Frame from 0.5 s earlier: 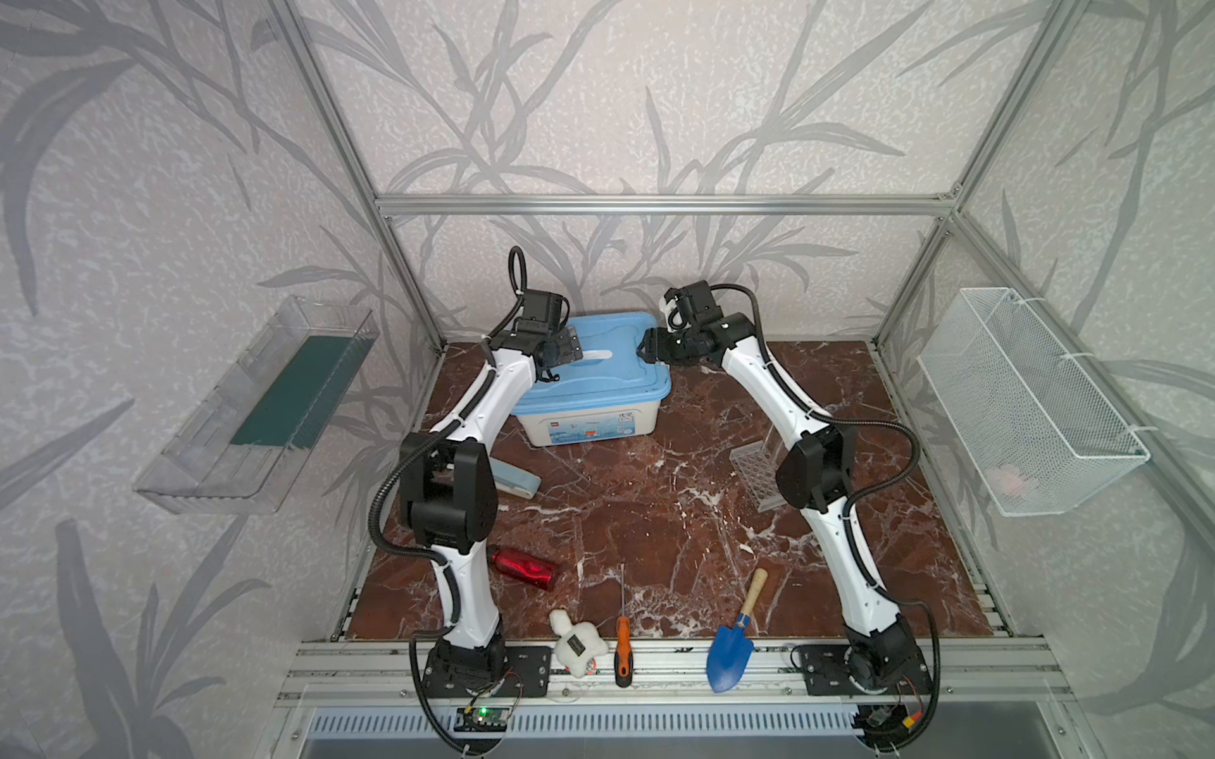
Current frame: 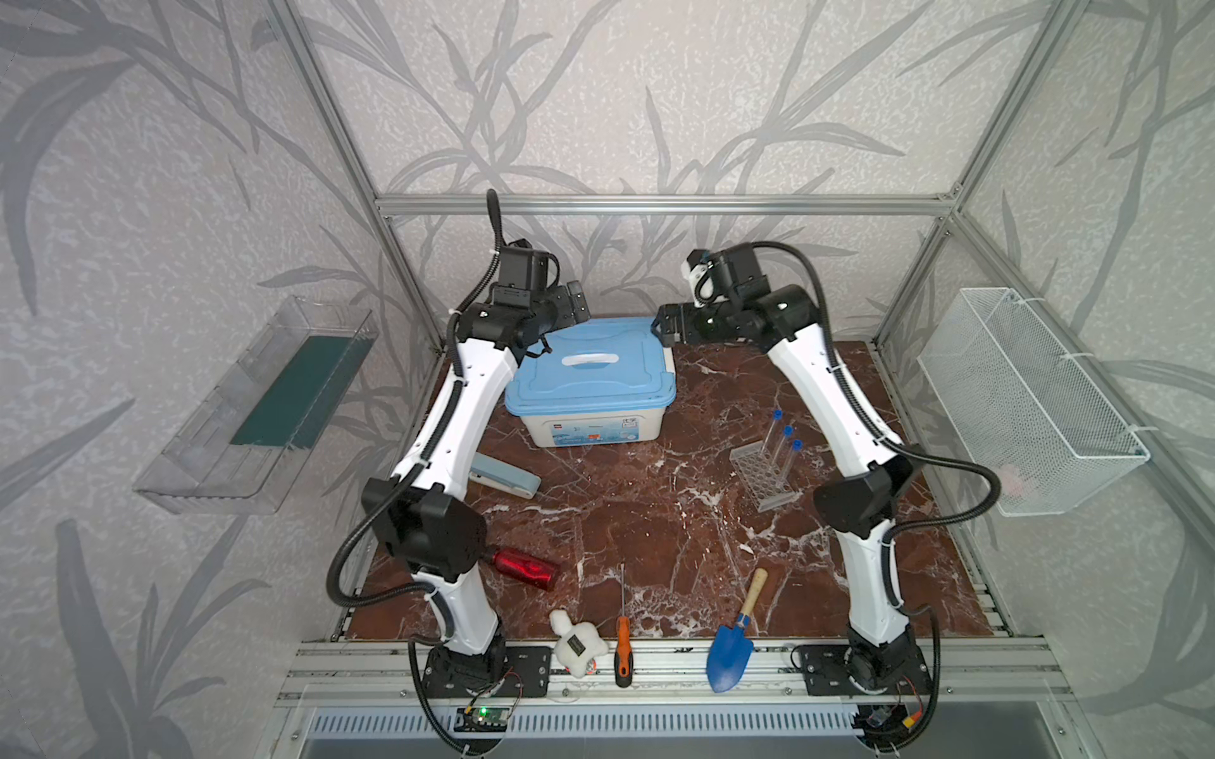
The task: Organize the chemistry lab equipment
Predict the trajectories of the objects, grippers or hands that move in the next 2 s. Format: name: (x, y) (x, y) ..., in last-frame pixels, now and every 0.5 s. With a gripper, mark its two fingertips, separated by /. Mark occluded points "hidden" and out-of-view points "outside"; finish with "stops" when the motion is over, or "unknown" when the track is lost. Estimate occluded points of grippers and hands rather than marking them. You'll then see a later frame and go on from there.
robot's left gripper: (532, 314)/(580, 299) (487, 420)/(540, 408) (463, 455)/(516, 444) (459, 447)/(507, 435) (476, 449)/(522, 441)
robot's right gripper: (655, 327)/(700, 325) (814, 397)/(866, 400) (838, 459)/(885, 477) (810, 454)/(854, 463) (787, 443)/(832, 442)

